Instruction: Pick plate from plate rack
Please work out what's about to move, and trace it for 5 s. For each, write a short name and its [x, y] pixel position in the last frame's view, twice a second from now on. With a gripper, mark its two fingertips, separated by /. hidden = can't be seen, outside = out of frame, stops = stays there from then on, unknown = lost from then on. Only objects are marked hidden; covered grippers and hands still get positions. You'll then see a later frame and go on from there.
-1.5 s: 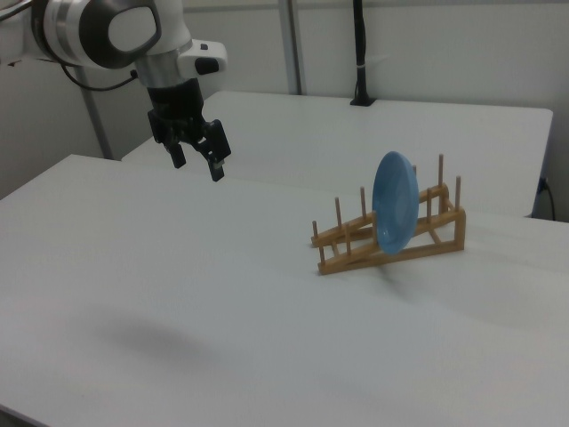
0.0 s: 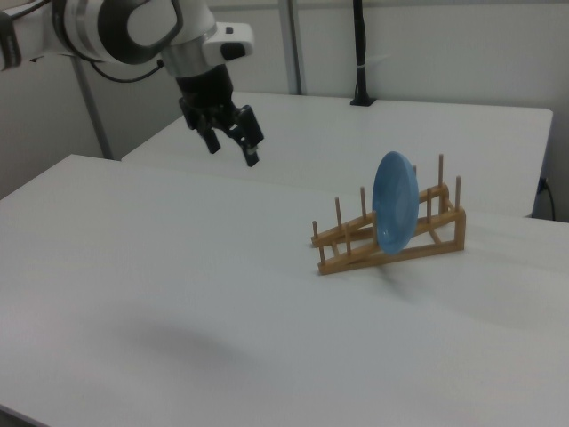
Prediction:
blue plate: [396, 203] [396, 203] [396, 203] [396, 203] [396, 203] [396, 203] [396, 203] [396, 199] [396, 181] [359, 143] [305, 158]
black robot gripper: [214, 151]/[253, 165] [253, 150]/[293, 160] [295, 155]/[333, 163] [342, 173]/[375, 179] [388, 190]/[415, 194] [396, 192]/[418, 195] [404, 194]/[420, 197] [412, 194]/[423, 196] [414, 186]/[420, 187] [373, 156]/[378, 157] [323, 169]/[328, 170]

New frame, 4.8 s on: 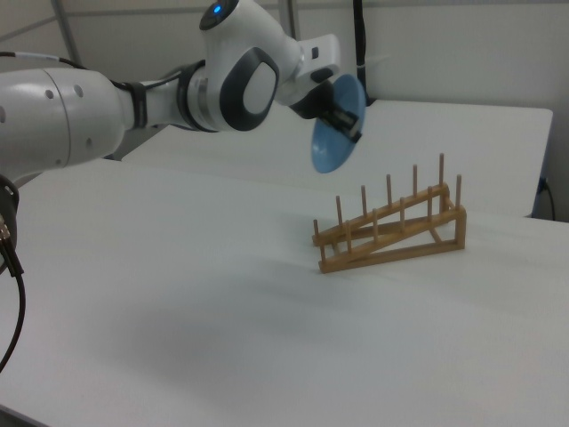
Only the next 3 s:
blue plate: [339, 124] [267, 197] [195, 271] [185, 286] [181, 293] stops
black robot gripper: [351, 140]/[357, 141] [291, 203]/[297, 204] [232, 265]/[237, 267] [220, 280]/[236, 281] [203, 264]/[228, 266] [176, 219]/[209, 222] [154, 181]/[193, 185]

